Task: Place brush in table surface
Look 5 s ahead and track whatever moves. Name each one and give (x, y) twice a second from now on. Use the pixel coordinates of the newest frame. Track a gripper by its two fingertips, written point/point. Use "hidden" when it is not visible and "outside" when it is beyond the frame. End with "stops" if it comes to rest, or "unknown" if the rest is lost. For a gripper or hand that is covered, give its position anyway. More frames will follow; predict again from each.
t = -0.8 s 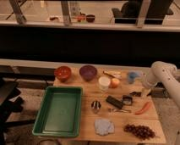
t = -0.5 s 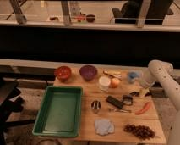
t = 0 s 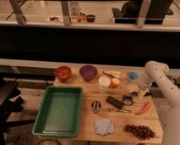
black brush with tag: (135, 96) (135, 96) (135, 96) (135, 96) (135, 98) (135, 97) (135, 96) (135, 95) (136, 93) (137, 91) (138, 89)
robot's right gripper: (138, 99)/(130, 84) (138, 100)/(130, 85) (137, 100)/(131, 88) (136, 97)/(133, 91) (135, 94)/(135, 93) (136, 94)/(135, 93) (136, 93)/(135, 92) (136, 92)/(135, 90) (137, 90)/(137, 88) (139, 87)/(138, 86) (141, 85)/(141, 83)

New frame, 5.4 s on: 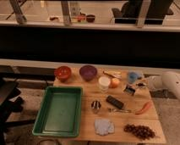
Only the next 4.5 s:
black brush with tag: (138, 87) (139, 86) (138, 87) (136, 89) (135, 91) (133, 91) (132, 91) stops
robot's right gripper: (141, 84)/(141, 83) (141, 83)/(141, 82) (140, 84)/(140, 83) (138, 86)/(137, 84) (135, 87)/(135, 86) (134, 88)/(134, 86) (134, 93)/(132, 82) (135, 96)/(131, 79) (135, 96)/(132, 79) (136, 93)/(134, 77)

